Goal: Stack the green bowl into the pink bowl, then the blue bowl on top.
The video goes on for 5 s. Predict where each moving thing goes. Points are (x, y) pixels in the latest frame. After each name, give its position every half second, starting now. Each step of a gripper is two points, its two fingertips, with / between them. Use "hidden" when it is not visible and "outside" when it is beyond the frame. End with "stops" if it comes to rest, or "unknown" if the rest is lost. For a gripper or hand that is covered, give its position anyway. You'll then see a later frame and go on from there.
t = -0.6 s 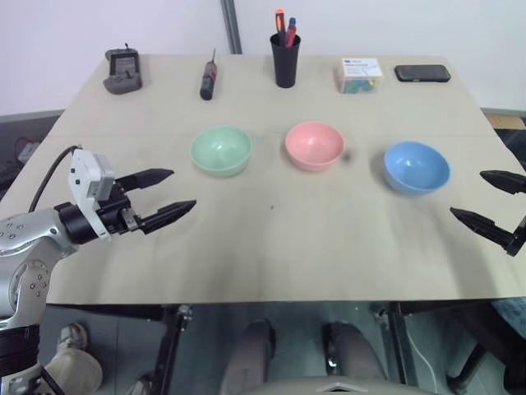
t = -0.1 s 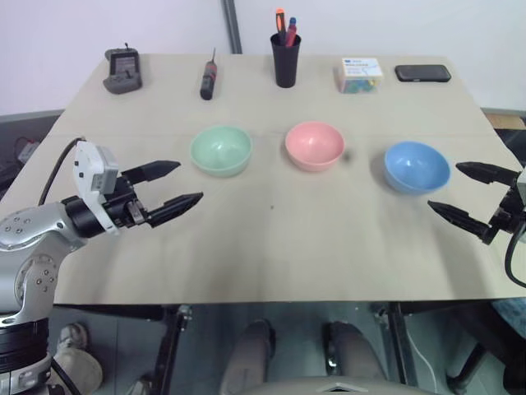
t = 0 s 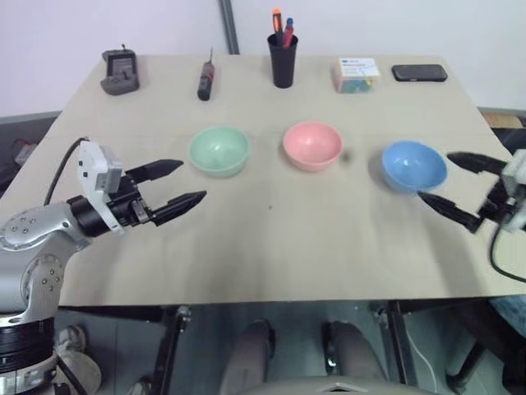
pink bowl: (314, 146) (313, 144) (312, 142) (292, 175) (284, 198) stops
green bowl: (220, 151) (217, 151) (214, 152) (214, 152) (214, 152) (213, 151) (221, 147) (265, 148) (287, 196) stops
blue bowl: (416, 168) (413, 166) (410, 163) (409, 163) (409, 163) (409, 163) (409, 163) (409, 163) (409, 163) (409, 163) (385, 157)
left gripper: (184, 162)/(207, 192) (193, 169)/(218, 201) (203, 176)/(228, 210) (186, 163)/(217, 190) (176, 141)/(210, 168) (195, 145)/(216, 166) (228, 162)/(233, 171) (264, 168)/(268, 181) (284, 186)/(280, 218) (257, 177)/(265, 215) (237, 173)/(252, 211)
right gripper: (446, 155)/(417, 193) (381, 159)/(363, 183) (316, 163)/(310, 173) (285, 198)/(285, 211) (298, 184)/(291, 216) (322, 158)/(307, 199) (343, 155)/(323, 194) (374, 163)/(351, 198) (387, 163)/(363, 196) (389, 165)/(371, 188) (366, 168)/(356, 181)

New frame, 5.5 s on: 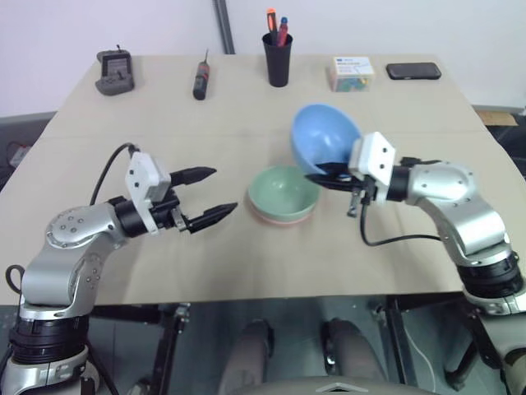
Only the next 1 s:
blue bowl: (325, 142) (284, 186) (284, 186)
left gripper: (217, 170)/(238, 203) (210, 177)/(233, 211) (188, 195)/(214, 225)
right gripper: (315, 165)/(304, 176) (288, 162)/(278, 207) (379, 181)/(361, 216)

